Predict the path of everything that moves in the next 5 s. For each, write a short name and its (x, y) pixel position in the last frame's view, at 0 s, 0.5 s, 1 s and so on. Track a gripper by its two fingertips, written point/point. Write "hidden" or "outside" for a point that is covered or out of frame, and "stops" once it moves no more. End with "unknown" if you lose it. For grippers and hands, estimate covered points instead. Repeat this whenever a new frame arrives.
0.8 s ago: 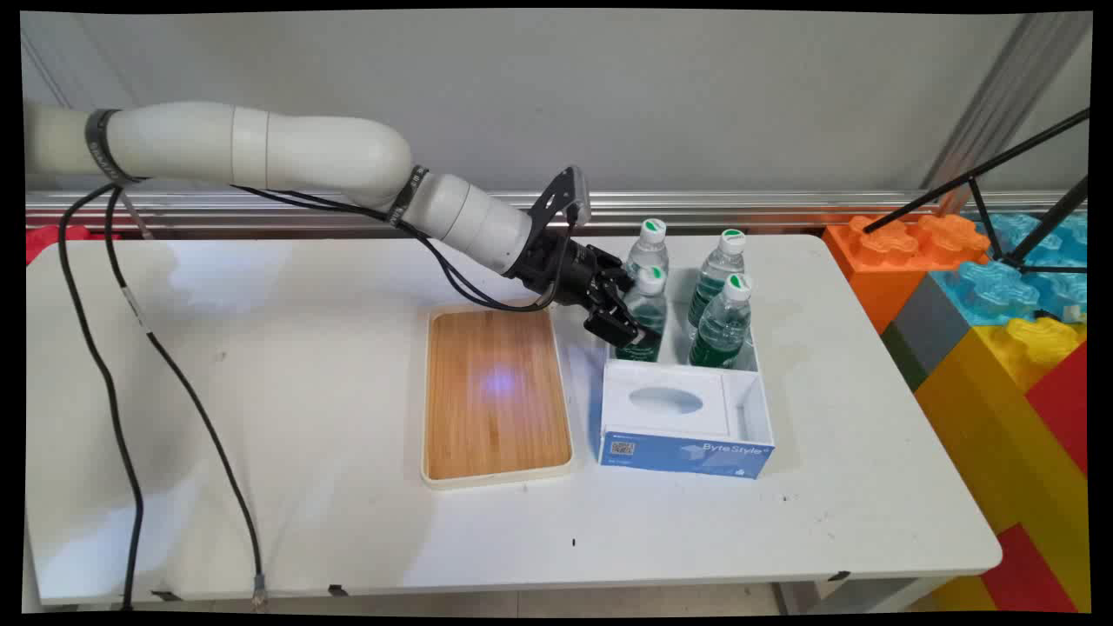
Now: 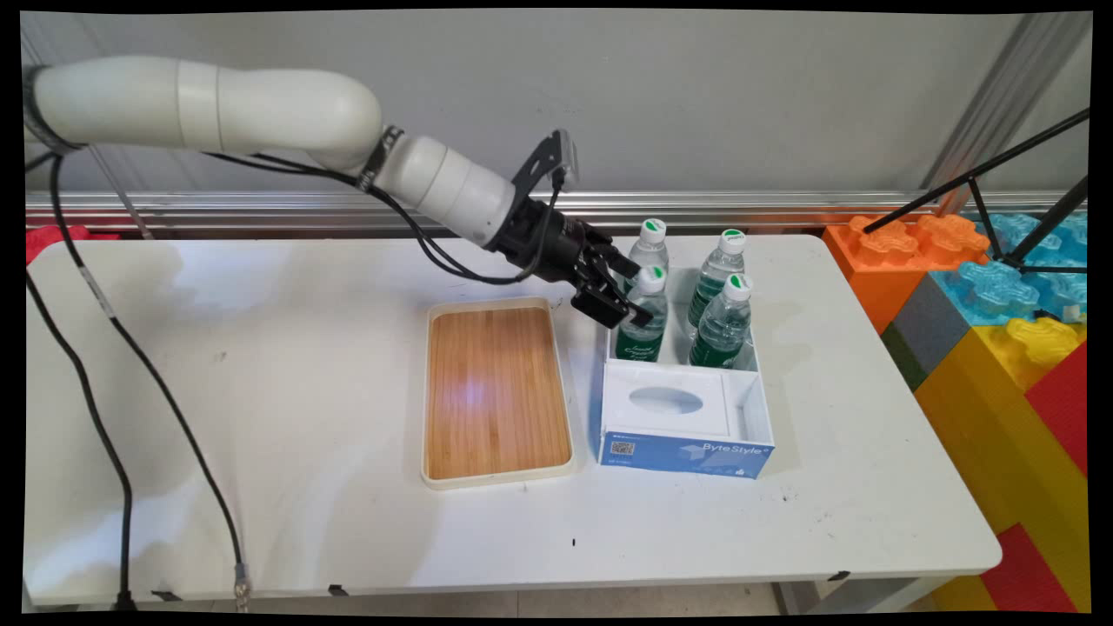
clear water bottle with green label: (645, 273) (645, 273) (645, 273) (645, 273) (645, 273) (645, 273) (645, 273) (648, 270) (643, 261) (639, 220) (598, 225)
black robot gripper: (649, 320)/(642, 273) (637, 291)/(630, 243) (626, 263)/(617, 212) (631, 238)/(629, 188) (623, 254)/(625, 208) (630, 274)/(633, 230) (642, 285)/(643, 241) (656, 282)/(658, 248) (657, 271)/(657, 240) (656, 227)/(654, 198) (614, 233)/(613, 202)

